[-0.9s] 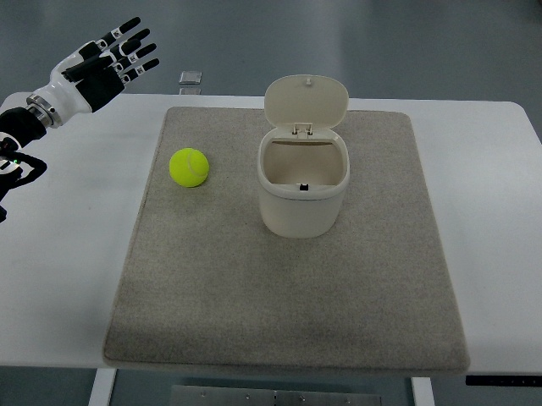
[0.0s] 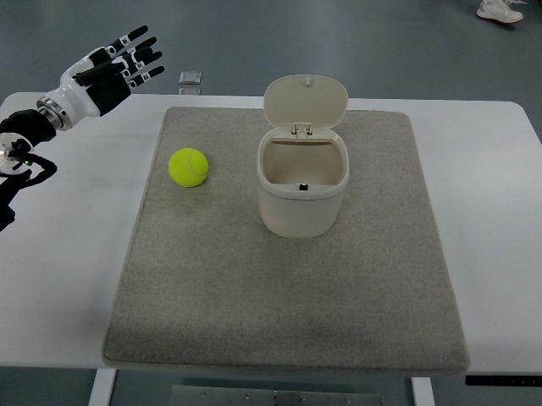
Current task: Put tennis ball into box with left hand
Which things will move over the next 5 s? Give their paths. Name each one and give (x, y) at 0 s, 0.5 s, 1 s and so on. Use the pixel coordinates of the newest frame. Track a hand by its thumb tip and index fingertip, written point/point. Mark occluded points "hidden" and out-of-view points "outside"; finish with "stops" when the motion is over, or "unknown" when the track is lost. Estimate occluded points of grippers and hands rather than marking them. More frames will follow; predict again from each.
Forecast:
yellow tennis ball: (189, 167) (189, 167) (189, 167) (189, 167) (189, 167) (188, 162) (189, 150) (207, 145) (243, 149) (268, 149) (277, 147)
black and white robot hand: (152, 52)/(147, 28) (157, 94)/(159, 47) (164, 136)/(178, 75) (171, 169)/(199, 110) (175, 184)/(206, 139) (180, 185)/(209, 150) (181, 172)/(213, 140) (194, 168)/(236, 137) (226, 170)/(274, 146) (250, 166)/(299, 148) (259, 165)/(309, 145)

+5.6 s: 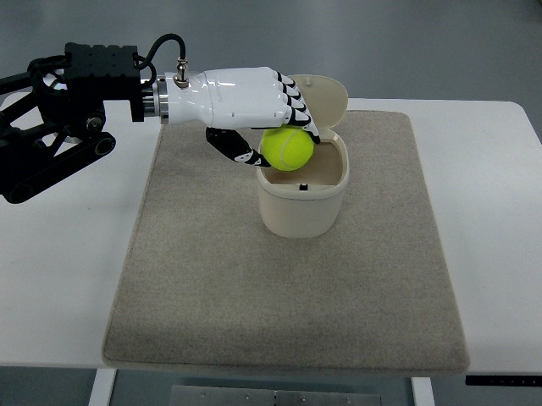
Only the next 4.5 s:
yellow tennis ball: (287, 145) (308, 166) (314, 173) (317, 176) stops
black and white robot hand: (270, 165)/(319, 142) (263, 167)/(326, 136) (234, 142)/(278, 93) (200, 111)/(217, 42) (170, 82)/(166, 6) (158, 68)/(160, 24) (154, 56)/(161, 28) (144, 46)/(149, 20) (133, 42)/(137, 18) (132, 45)/(135, 20)

